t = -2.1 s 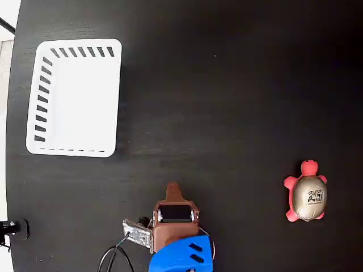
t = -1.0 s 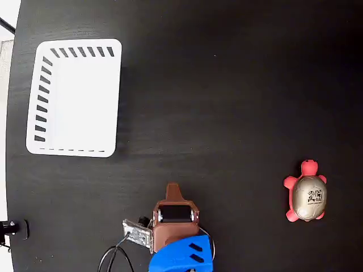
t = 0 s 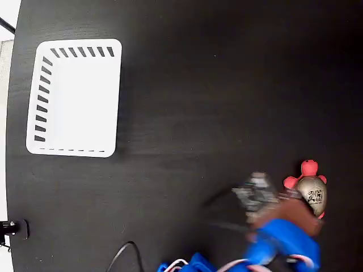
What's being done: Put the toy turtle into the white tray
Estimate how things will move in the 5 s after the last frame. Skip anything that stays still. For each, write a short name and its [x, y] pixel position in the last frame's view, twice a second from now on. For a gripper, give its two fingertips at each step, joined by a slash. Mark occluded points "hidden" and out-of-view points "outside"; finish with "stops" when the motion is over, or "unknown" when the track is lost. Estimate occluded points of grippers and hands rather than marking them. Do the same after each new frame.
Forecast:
red toy turtle with gold shell: [307, 193] [307, 193] [307, 193] [307, 193] [307, 193] [307, 193] [307, 193] [306, 193] [304, 193] [295, 191] [274, 136]
brown gripper on blue arm: [294, 193]/[290, 197] [305, 196]/[294, 200] [315, 199]/[298, 204] [324, 200]/[300, 205] [326, 196]/[296, 201] [329, 192]/[292, 198] [326, 192]/[290, 198] [323, 192]/[290, 198] [320, 193]/[290, 198] [311, 189]/[282, 198] [290, 126]/[264, 149]

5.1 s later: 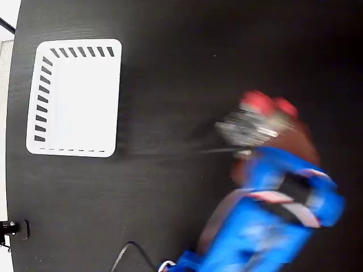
red toy turtle with gold shell: [271, 128] [131, 77] [76, 72] [70, 90] [78, 97] [81, 99] [84, 101] stops
brown gripper on blue arm: [287, 117]/[261, 142] [135, 55]/[133, 93] [74, 50]/[84, 86] [63, 69]/[78, 103] [68, 75]/[84, 110] [67, 69]/[84, 111] [66, 63]/[85, 111] [68, 69]/[84, 110] [66, 77]/[75, 97] [56, 80]/[60, 88] [75, 103]/[78, 109]

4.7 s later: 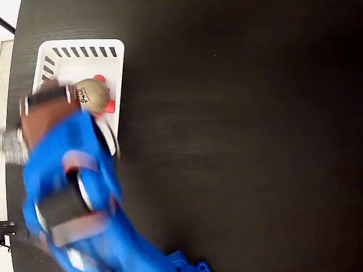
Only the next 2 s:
brown gripper on blue arm: [50, 81]/[53, 88] [98, 122]/[100, 128] [145, 163]/[147, 169] [166, 183]/[166, 187] [166, 184]/[167, 188]

